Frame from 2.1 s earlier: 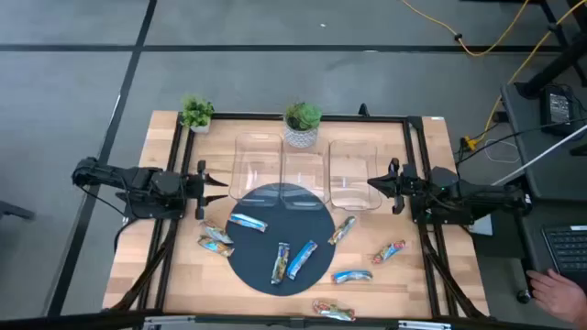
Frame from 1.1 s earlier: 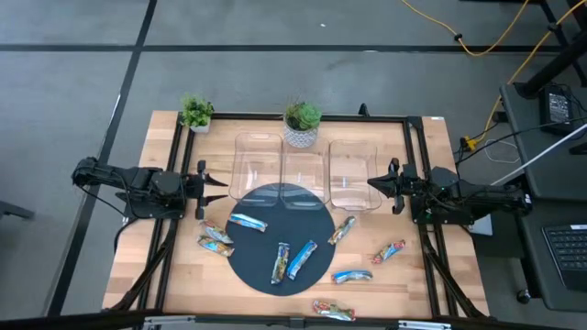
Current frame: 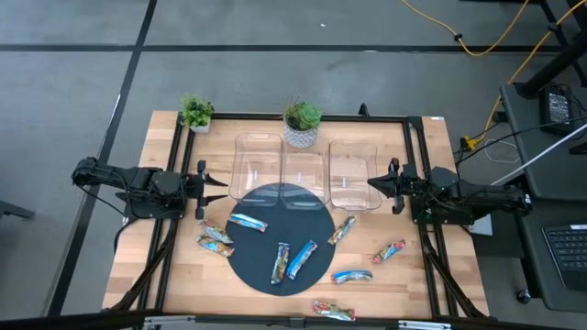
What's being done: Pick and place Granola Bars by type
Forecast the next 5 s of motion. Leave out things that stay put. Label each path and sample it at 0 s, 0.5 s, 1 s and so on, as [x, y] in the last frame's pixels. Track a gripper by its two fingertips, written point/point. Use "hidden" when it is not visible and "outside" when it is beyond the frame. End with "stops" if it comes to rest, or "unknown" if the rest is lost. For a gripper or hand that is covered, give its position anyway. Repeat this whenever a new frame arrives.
robot's left gripper: [229, 187]/[229, 196] [229, 187]/[229, 196] [229, 187]/[229, 196] [230, 195]/[228, 204] [230, 191]/[227, 200] [224, 172]/[222, 179] [226, 176]/[222, 185] [239, 184]/[234, 195] [253, 202]/[252, 211] [254, 218]/[253, 230] [256, 219]/[253, 235]

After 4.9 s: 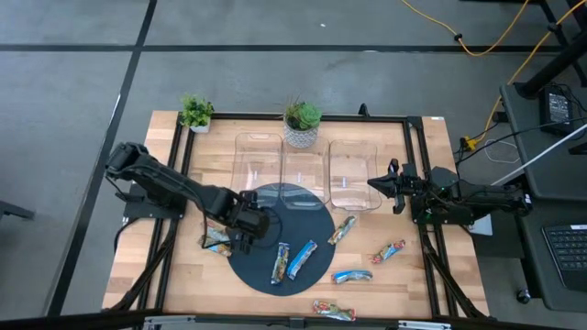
blue granola bar: hidden hidden hidden hidden hidden hidden [261, 192] [262, 175] hidden hidden [255, 168]
robot's left gripper: [256, 219]/[253, 235] [257, 221]/[253, 234] [259, 222]/[255, 235] [256, 221]/[254, 229] [261, 227]/[261, 229] [264, 221]/[264, 222] [270, 187]/[271, 189] [275, 158]/[275, 160] [272, 144]/[273, 146] [276, 149]/[277, 151] [265, 166]/[266, 167]

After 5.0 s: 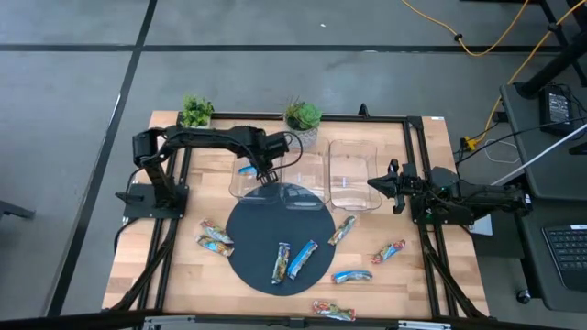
robot's left gripper: [265, 166]/[266, 167] [265, 169]/[267, 172] [266, 162]/[268, 169] [263, 158]/[265, 165] [251, 182]/[252, 190] [233, 216]/[233, 225] [221, 227]/[222, 235] [209, 239]/[211, 247] [205, 233]/[211, 246] [205, 232]/[211, 246] [207, 237]/[212, 251]

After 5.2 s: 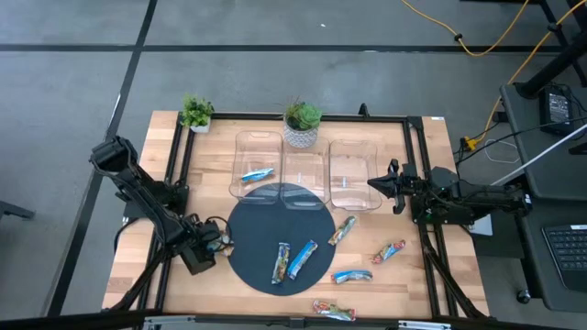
orange and blue granola bar: [216, 246] [217, 246] [231, 230] [249, 211] [263, 186] [262, 136] [268, 114] hidden hidden hidden [259, 163]
robot's left gripper: [207, 237]/[213, 251] [211, 245]/[213, 251] [228, 259]/[229, 260] [261, 240]/[262, 241] [262, 180]/[263, 182] [263, 131]/[264, 133] [264, 116]/[264, 117] [262, 133]/[262, 134] [261, 149]/[261, 150] [255, 159]/[256, 160] [253, 160]/[255, 165]

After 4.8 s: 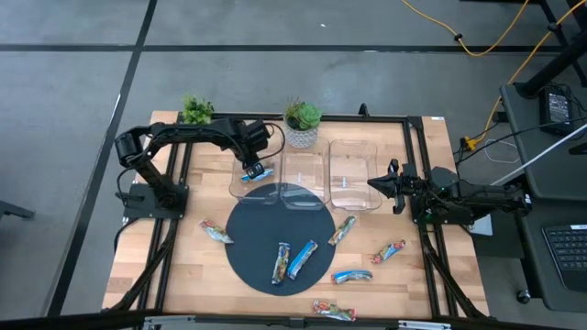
green and red granola bar: [216, 232] [216, 232] [216, 232] [216, 232] [216, 232] [216, 232] [216, 232] [216, 232] [217, 232] [220, 236] [233, 241]
robot's left gripper: [253, 161]/[254, 164] [254, 156]/[257, 162] [253, 160]/[255, 167] [244, 188]/[244, 197] [221, 214]/[222, 222] [217, 215]/[218, 223] [215, 221]/[218, 235] [215, 221]/[216, 238] [217, 230]/[217, 242] [219, 240]/[219, 242] [234, 247]/[234, 249]

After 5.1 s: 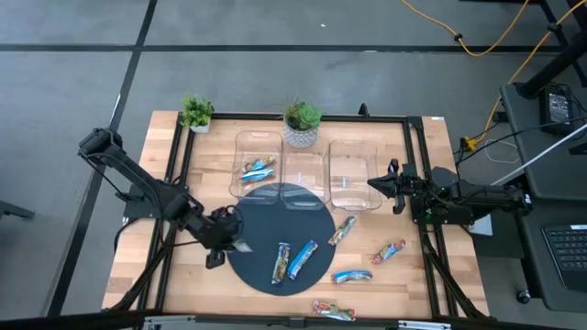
green and red granola bar: [235, 241] [251, 232] [277, 202] [310, 176] [309, 170] [307, 175] [306, 181] stops
robot's left gripper: [236, 247]/[236, 248] [257, 237]/[256, 238] [276, 205]/[275, 207] [314, 179]/[314, 181] [312, 172]/[312, 173] [309, 174]/[309, 177] [308, 174]/[309, 179] [311, 175]/[313, 180] [311, 186]/[313, 191] [298, 234]/[300, 240] [285, 262]/[288, 269]

